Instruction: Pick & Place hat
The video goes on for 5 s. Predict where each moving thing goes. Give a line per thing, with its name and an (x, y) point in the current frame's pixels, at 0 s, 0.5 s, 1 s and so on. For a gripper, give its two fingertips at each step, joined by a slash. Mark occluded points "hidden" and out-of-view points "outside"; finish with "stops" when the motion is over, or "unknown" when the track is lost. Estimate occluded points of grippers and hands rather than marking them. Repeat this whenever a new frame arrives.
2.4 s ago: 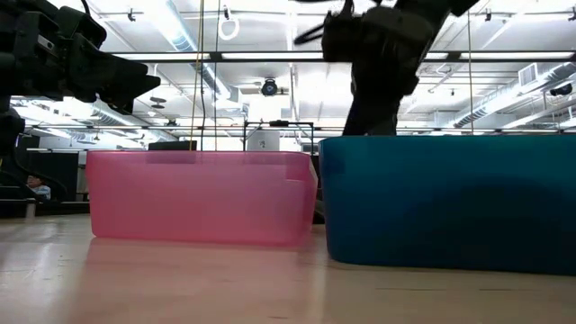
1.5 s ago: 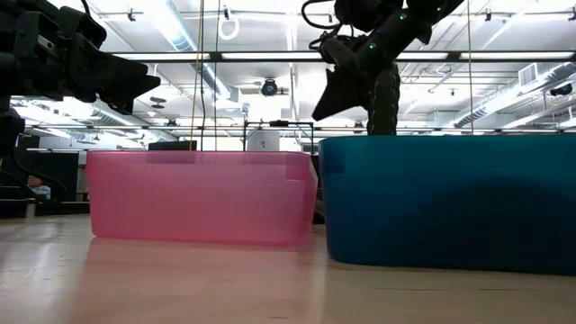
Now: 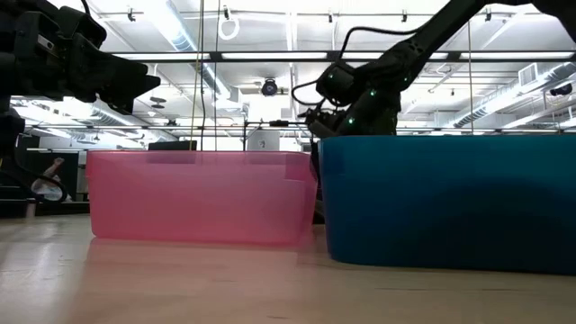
dark gray cap: (317, 203) (301, 185) (285, 167) (321, 138) (371, 106) (420, 74) (420, 147) (420, 167) (417, 165) stops
robot's right gripper: (306, 175)/(315, 179) (307, 188)/(312, 190) (293, 151)/(293, 151) (286, 70)/(286, 70) outside (423, 48)/(423, 48) (451, 133)/(451, 133) (455, 164)/(455, 164) (457, 134)/(446, 142) (387, 13)/(375, 30) (364, 51)/(364, 52)

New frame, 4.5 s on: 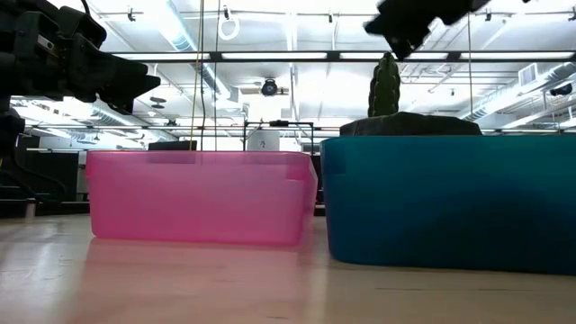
dark gray cap: (414, 161) (416, 163) (423, 170) (430, 183) (430, 173) stops
robot's right gripper: (387, 13)/(375, 30) (364, 51)/(364, 52) (375, 152)/(375, 152) (377, 184)/(377, 184) (357, 86)/(357, 88) (350, 63)/(350, 67) (384, 52)/(383, 56) (436, 39)/(433, 43) (464, 29)/(461, 33) (480, 22)/(476, 27) (486, 24)/(482, 28)

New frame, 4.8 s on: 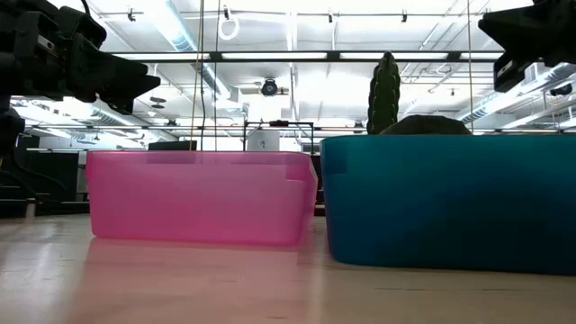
robot's left gripper: (157, 79)/(145, 69) (157, 79)/(145, 69) (157, 79)/(145, 69) (157, 78)/(145, 69) (157, 78)/(145, 66) (157, 74)/(146, 54) (156, 68)/(145, 44) outside outside outside (178, 56)/(178, 42)
robot's right gripper: (484, 21)/(480, 25) (488, 30)/(485, 35) (487, 57)/(484, 60) (486, 91)/(483, 94) stops

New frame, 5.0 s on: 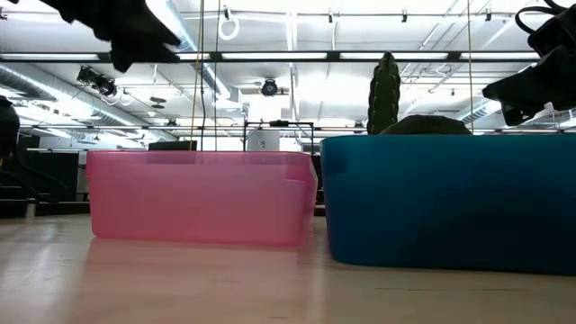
blue-gray cap: hidden hidden hidden hidden hidden (195, 156) (213, 116) (222, 87) (240, 93) (247, 108) (236, 128)
robot's left gripper: (178, 56)/(178, 42) (171, 123)/(181, 119) (166, 163)/(177, 163) (170, 190)/(180, 191) (179, 192)/(179, 192) (196, 149)/(196, 149) (214, 92)/(214, 92) (213, 65)/(213, 65) (218, 80)/(218, 80) (222, 88)/(222, 88) (213, 101)/(213, 101)

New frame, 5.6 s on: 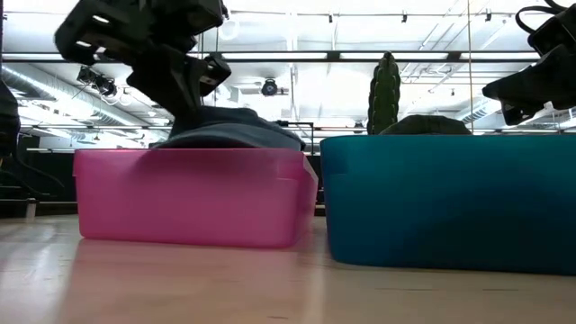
blue-gray cap: (225, 153) (207, 198) (203, 206) stops
robot's left gripper: (202, 121)/(202, 121) (200, 165)/(199, 165) (213, 178)/(207, 179) (220, 172)/(200, 177) (209, 117)/(185, 113) (150, 56)/(98, 39) (76, 14)/outside outside outside outside outside

